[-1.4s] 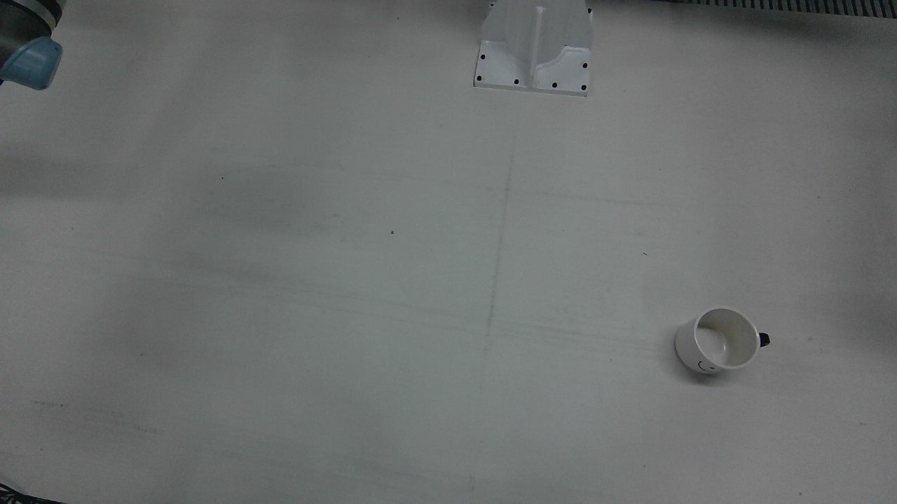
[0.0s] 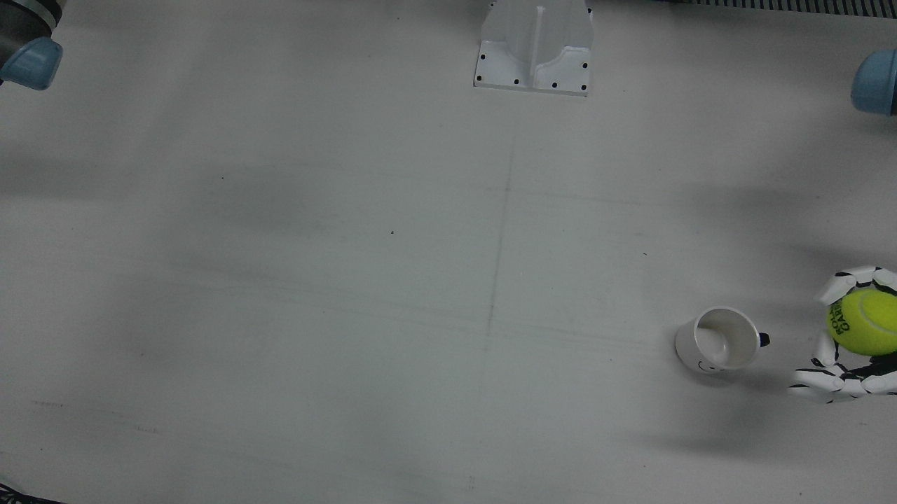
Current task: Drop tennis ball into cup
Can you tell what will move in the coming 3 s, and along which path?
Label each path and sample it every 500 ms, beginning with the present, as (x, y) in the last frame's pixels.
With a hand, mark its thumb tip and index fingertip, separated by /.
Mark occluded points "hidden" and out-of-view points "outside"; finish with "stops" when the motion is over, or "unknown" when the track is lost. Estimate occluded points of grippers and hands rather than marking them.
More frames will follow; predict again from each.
yellow tennis ball: (866, 322) (836, 315) (805, 311) (757, 329) (716, 344) stops
robot hand: (821, 298)/(823, 337) (788, 287)/(795, 329) (760, 277)/(772, 326) (778, 290)/(802, 395) (793, 301)/(827, 454) outside outside

